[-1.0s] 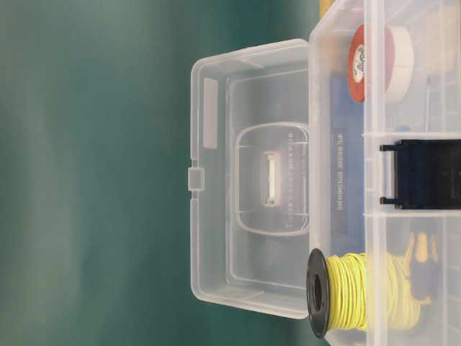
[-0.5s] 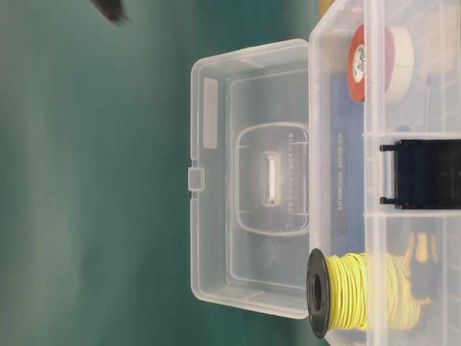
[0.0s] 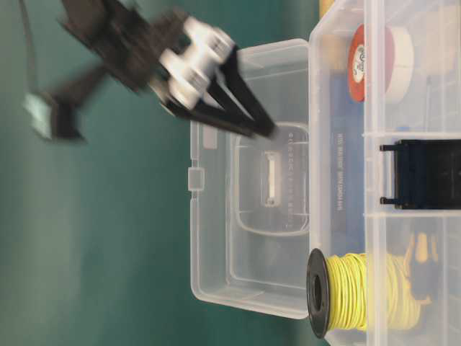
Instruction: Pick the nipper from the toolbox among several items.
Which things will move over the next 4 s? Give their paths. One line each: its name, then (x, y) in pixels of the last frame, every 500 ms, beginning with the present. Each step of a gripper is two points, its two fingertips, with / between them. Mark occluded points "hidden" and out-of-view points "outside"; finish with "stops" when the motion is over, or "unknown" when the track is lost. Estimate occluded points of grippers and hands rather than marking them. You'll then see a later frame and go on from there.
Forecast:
blue-handled nipper: (409, 192) (409, 192) (411, 196) (232, 180) hidden hidden hidden hidden hidden
black robot gripper: (274, 135)/(255, 136) (409, 169)/(394, 163) (413, 180)/(403, 177) (231, 167)/(222, 164) (306, 152)/(300, 148) (383, 137)/(380, 132) (460, 123)/(460, 116) outside outside

